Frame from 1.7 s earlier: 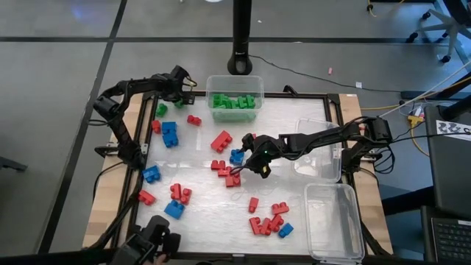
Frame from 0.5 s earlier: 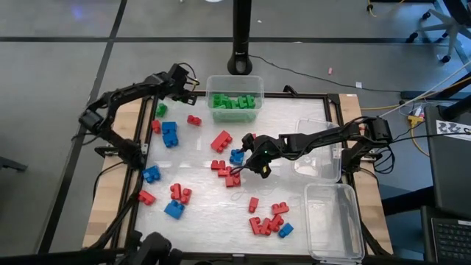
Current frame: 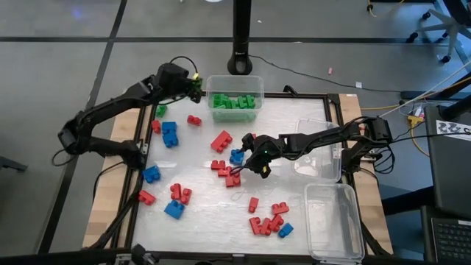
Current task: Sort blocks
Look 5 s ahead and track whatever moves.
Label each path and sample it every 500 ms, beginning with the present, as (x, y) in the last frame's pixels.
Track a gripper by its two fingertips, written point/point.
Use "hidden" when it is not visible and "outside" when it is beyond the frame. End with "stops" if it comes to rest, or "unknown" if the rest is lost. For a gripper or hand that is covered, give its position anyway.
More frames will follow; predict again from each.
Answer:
green block: (197, 84) (210, 90) (221, 97) (224, 102) stops
green block: (161, 110) (161, 110) (161, 110) (161, 110) (161, 110) (161, 110) (163, 112) (168, 114) (170, 115) (171, 115) (182, 97)
robot's left gripper: (193, 82)/(199, 85) (213, 79)/(219, 83) (204, 83)/(212, 91) (166, 93)/(177, 98) (160, 103)/(170, 109) (159, 106)/(169, 112) (164, 108)/(172, 114) (164, 104)/(173, 109) (167, 110)/(176, 115) (169, 112)/(173, 115) (177, 99)/(181, 101)

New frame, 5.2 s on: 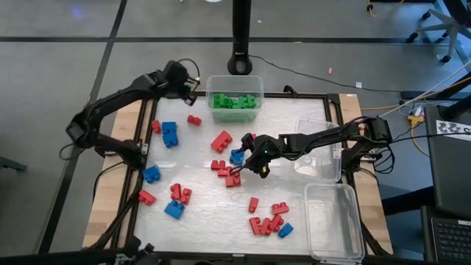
green block: (189, 85) (214, 81) (223, 98) (219, 96) stops
small red block: (253, 139) (253, 139) (253, 139) (253, 139) hidden hidden hidden (261, 135) (282, 132) (310, 130) hidden
robot's left gripper: (184, 86)/(188, 89) (214, 79)/(218, 83) (220, 79)/(226, 87) (204, 102)/(208, 112) (197, 116)/(201, 125) stops
robot's right gripper: (243, 166)/(236, 153) (242, 166)/(235, 153) (242, 166)/(235, 153) (242, 161)/(236, 148) (243, 155)/(239, 141) (251, 144)/(248, 130) (252, 144)/(250, 134) (252, 143)/(251, 137) (286, 132)/(287, 125) (315, 136)/(317, 129) (314, 144)/(318, 131)

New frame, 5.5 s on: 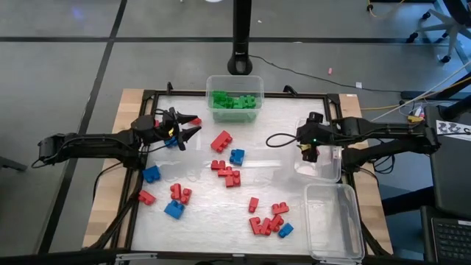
small red block: (236, 178) (236, 178) (236, 178) (236, 178) (236, 178) (239, 178) (245, 178) (249, 178) stops
robot's right gripper: (298, 145)/(300, 129) (282, 141)/(284, 124) (253, 150)/(252, 133) (239, 161)/(236, 145) (235, 180)/(229, 165) (234, 177)/(230, 162) (242, 178)/(235, 164) (254, 175)/(247, 161) (255, 181)/(245, 169) (251, 186)/(241, 175) (251, 184)/(242, 172)

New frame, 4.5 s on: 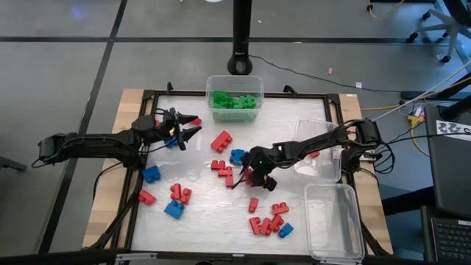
small red block: (249, 177) (249, 175) (247, 169) (244, 162) (244, 159) hidden hidden hidden hidden (304, 131) hidden
robot's right gripper: (251, 186)/(241, 175) (251, 184)/(242, 172) (247, 174)/(240, 161) (249, 169)/(240, 157) (248, 171)/(238, 161) (249, 168)/(242, 160) (249, 166)/(243, 160) (254, 161)/(250, 156) (272, 138)/(270, 132) (304, 133)/(305, 126) (304, 140)/(305, 128)

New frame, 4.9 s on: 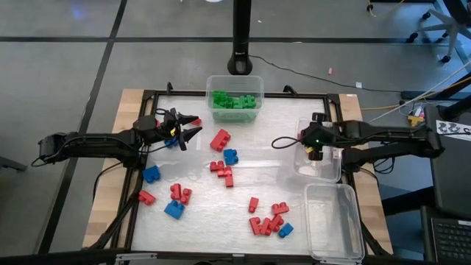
robot's left gripper: (199, 118)/(202, 127) (199, 118)/(202, 127) (199, 119)/(202, 129) (206, 136)/(207, 147) (213, 155)/(214, 165) (220, 164)/(221, 174) stops
robot's right gripper: (305, 140)/(305, 130) (279, 141)/(280, 124) (246, 166)/(240, 151) (237, 185)/(229, 171) (232, 191)/(226, 176) (233, 192)/(227, 177) (240, 193)/(233, 179) (239, 192)/(230, 179) (240, 192)/(231, 179) (240, 189)/(232, 175) (236, 191)/(231, 182)

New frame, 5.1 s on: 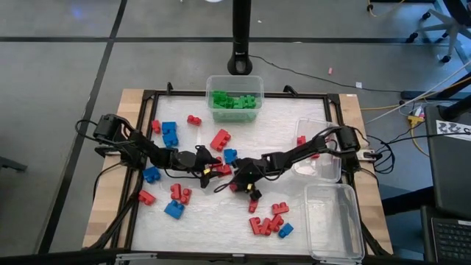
small red block: (234, 185) (242, 176) (280, 133) (311, 126) hidden hidden hidden (304, 143) stops
robot's left gripper: (221, 163)/(223, 173) (221, 163)/(223, 173) (221, 163)/(223, 173) (221, 163)/(223, 173) (221, 163)/(223, 173) (221, 163)/(223, 173) (220, 163)/(222, 173) (217, 154)/(221, 163) (217, 155)/(221, 164) (217, 155)/(221, 164) (219, 158)/(222, 168)
robot's right gripper: (235, 189)/(231, 183) (242, 179)/(240, 173) (278, 136)/(279, 130) (310, 128)/(313, 121) (308, 135)/(311, 127) (292, 143)/(296, 128) (244, 166)/(242, 150) (225, 180)/(223, 165) (225, 178)/(224, 164) (224, 178)/(223, 171) (230, 178)/(228, 170)

